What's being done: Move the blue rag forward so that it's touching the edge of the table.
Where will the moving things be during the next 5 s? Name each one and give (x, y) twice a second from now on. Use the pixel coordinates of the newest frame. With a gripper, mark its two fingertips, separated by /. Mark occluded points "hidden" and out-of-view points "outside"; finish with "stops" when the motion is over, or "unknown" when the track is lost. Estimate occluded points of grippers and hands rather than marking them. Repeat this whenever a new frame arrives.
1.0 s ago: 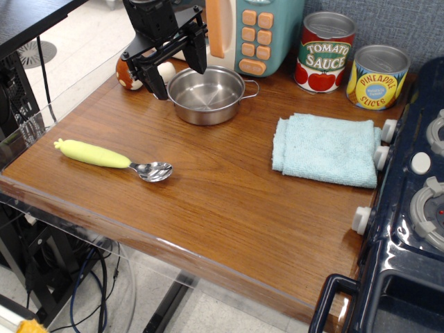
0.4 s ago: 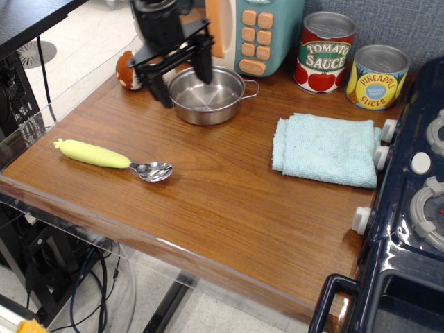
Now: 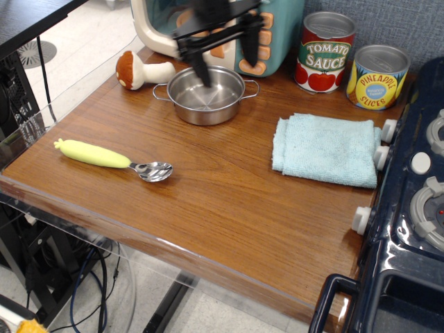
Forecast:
light blue folded rag: (327, 150) (327, 150) (327, 150) (327, 150) (327, 151) (322, 160) (307, 185) (278, 216) (252, 237) stops
black robot gripper: (208, 86)/(253, 66) (255, 98)/(306, 89) (286, 118)/(339, 114) (295, 146)/(347, 145) (298, 155)/(348, 157) (292, 163)/(342, 169) (275, 185)/(327, 194) (244, 213)/(297, 227) (214, 233)/(267, 253) (222, 210)/(280, 224) (231, 187)/(293, 196)

